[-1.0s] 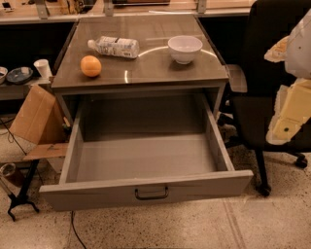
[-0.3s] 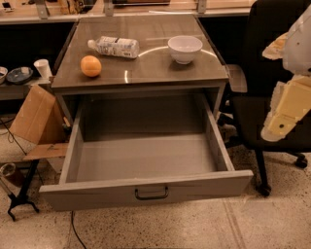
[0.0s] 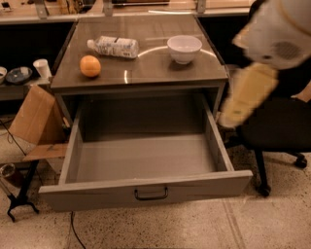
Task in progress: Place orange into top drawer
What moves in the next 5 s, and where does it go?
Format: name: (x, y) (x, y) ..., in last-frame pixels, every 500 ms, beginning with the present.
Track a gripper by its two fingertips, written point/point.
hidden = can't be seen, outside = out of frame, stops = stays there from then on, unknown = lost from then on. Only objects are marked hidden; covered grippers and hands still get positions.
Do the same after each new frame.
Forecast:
robot gripper: (227, 124)/(234, 42) (144, 103)/(161, 29) (98, 93)/(119, 24) (69, 87)/(94, 22) (67, 85)/(98, 29) (79, 85)/(117, 40) (91, 85)/(136, 51) (79, 81)/(130, 57) (68, 78)/(119, 60) (66, 75)/(113, 59) (66, 72)/(110, 58)

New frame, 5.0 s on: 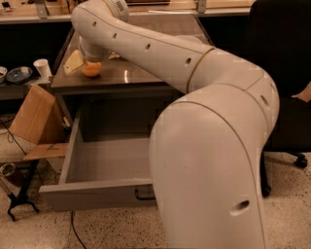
orange: (91, 66) (91, 66) (94, 68) (101, 71) (115, 84) (127, 103) (128, 116) (125, 120) (121, 119) (120, 116) (121, 125)
robot gripper: (66, 72)/(110, 58) (69, 72)/(109, 60) (78, 73)/(109, 62) (89, 76)/(113, 65) (104, 89)/(124, 77) (117, 108)/(133, 95) (118, 120)/(134, 109) (116, 124)/(134, 115) (111, 122)/(132, 116) (109, 119)/(131, 114) (102, 119)/(137, 111)

